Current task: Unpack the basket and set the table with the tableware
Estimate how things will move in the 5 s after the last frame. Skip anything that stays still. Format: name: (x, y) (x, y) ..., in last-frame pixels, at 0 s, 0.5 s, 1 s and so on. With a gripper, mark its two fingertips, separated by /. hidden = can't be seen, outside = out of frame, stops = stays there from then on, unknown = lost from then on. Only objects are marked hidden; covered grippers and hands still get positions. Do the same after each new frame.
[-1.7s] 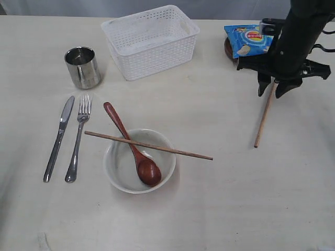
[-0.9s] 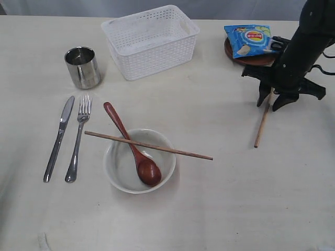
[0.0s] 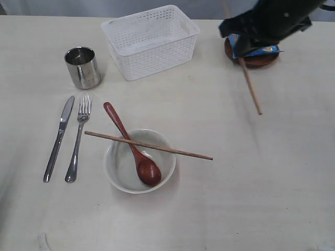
wooden chopstick: (242, 59) (171, 117) (142, 147) (145, 151) (146, 152) (146, 155) (147, 156) (147, 156) (147, 156) (148, 152) (149, 148)
robot's right gripper: (233, 55)/(236, 55) (123, 118)/(125, 115) (134, 153)/(136, 150) (136, 157)/(137, 154) (138, 153)/(139, 150) (135, 159)/(141, 145) (132, 154)/(138, 139) (130, 179)/(130, 178) (137, 173)/(137, 173) (142, 157)/(142, 157) (135, 146)/(135, 146)

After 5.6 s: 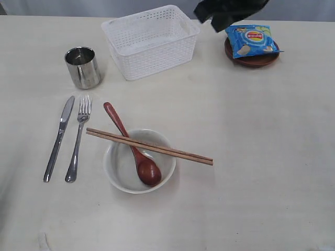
white plastic basket: (151, 43) (151, 43) (151, 43) (151, 42) (209, 21) (289, 16) (318, 37) (283, 39) (236, 47) (226, 54) (233, 57)
blue bag of chips: (252, 41) (252, 41) (252, 41) (252, 41) (252, 41) (252, 41) (252, 41) (222, 45) (170, 50) (149, 52) (149, 52)
brown round plate: (252, 50) (252, 50) (252, 50) (252, 50) (252, 50) (252, 50) (252, 50) (223, 54) (176, 61) (157, 64) (156, 64)
robot's right gripper: (216, 27)/(216, 27) (205, 1)/(205, 1) (162, 45)/(168, 25) (158, 54)/(161, 38) (168, 6)/(168, 5) outside (296, 33)/(298, 33) (245, 37)/(246, 37) (196, 49)/(198, 48) (198, 48)/(200, 48) (194, 52)/(196, 52)

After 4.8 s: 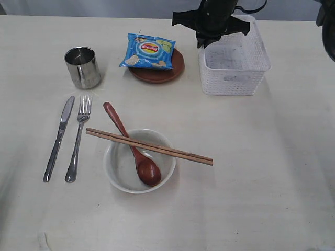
robot's right gripper: (198, 50)/(200, 50) (196, 53)/(197, 53) (196, 54)/(198, 54) (195, 54)/(199, 54) outside outside outside (296, 56)/(296, 56) outside outside outside

